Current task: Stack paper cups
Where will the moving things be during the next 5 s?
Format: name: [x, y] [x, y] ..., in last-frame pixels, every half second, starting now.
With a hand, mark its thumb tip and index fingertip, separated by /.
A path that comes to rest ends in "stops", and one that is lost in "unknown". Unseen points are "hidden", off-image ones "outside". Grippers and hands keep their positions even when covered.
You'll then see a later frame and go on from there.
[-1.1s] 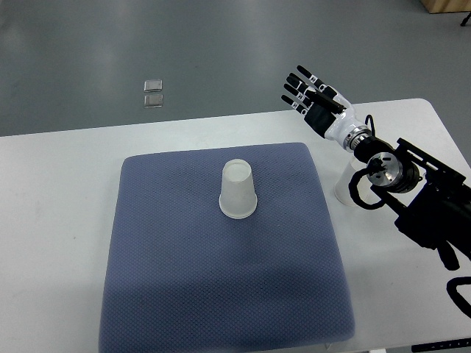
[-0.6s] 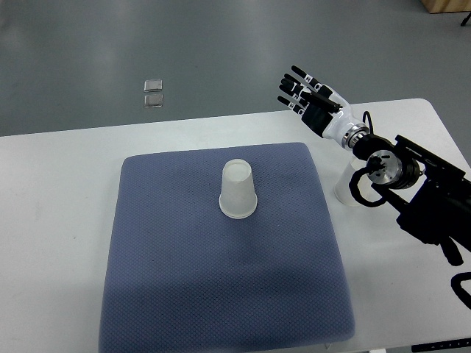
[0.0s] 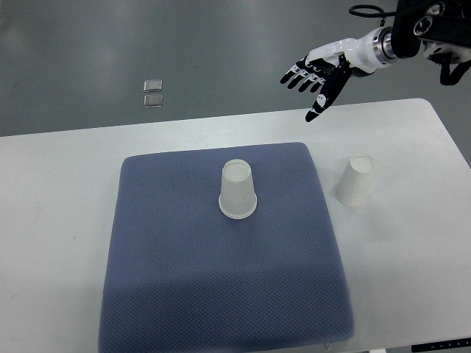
white paper cup: [355, 181] [355, 181] [355, 181] [355, 181] [355, 181] [355, 180] [355, 179] [354, 178] [356, 131] [326, 91] [257, 94]
black and white robot hand: [308, 119]/[282, 82] [371, 97]/[323, 65] [394, 137]/[354, 107] [383, 153]/[353, 123] [381, 167]/[355, 138] [377, 173]/[354, 146] [371, 175]/[351, 151] [366, 176]/[349, 155] [368, 129]/[349, 110] [341, 89]/[316, 69] [272, 93]/[244, 71]

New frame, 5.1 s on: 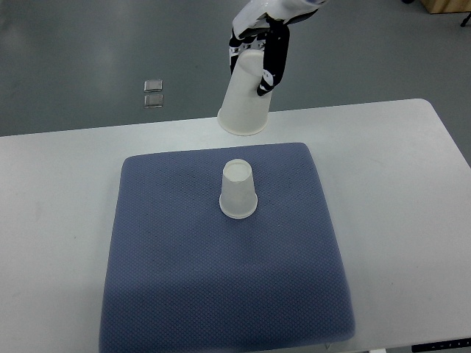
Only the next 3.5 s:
white paper cup: [246, 95] [224, 136] [236, 146] [240, 158] [238, 177] [238, 186] stops
black and white robot hand: [261, 93]/[233, 71] [235, 135]/[209, 115] [247, 145]/[223, 126] [253, 152]/[228, 131] [253, 152]/[227, 128] [233, 118]/[215, 87] [252, 73]/[242, 44] [293, 69]/[286, 48]

